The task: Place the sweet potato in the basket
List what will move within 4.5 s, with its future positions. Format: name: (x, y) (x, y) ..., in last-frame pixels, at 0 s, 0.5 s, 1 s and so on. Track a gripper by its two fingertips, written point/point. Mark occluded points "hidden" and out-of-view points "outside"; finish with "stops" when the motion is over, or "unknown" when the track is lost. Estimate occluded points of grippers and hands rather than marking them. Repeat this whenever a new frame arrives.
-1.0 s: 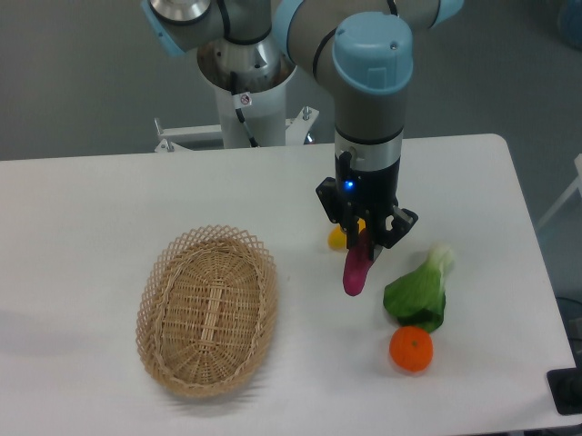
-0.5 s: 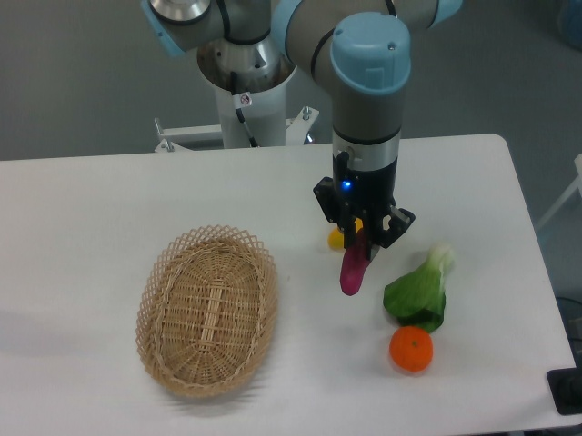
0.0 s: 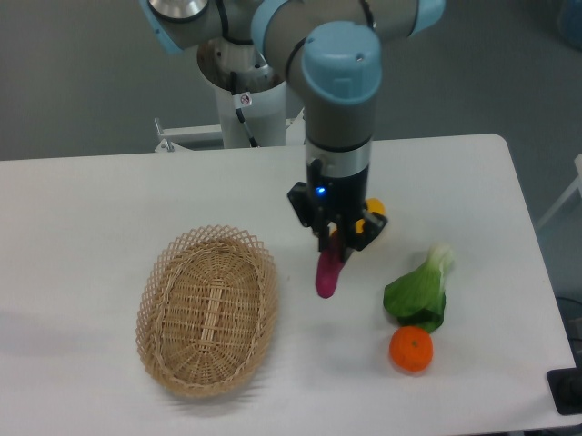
purple sweet potato: (330, 268) (276, 288) (238, 305) (221, 313) (216, 314) (220, 312) stops
gripper: (340, 254)/(333, 251) (276, 272)/(270, 269) (245, 297)/(239, 294) (226, 306)/(220, 302) (231, 312)/(204, 294) (236, 318)/(197, 294) (299, 300)/(251, 282) (382, 232)/(336, 205) (432, 178)/(388, 146) (438, 172)/(394, 140)

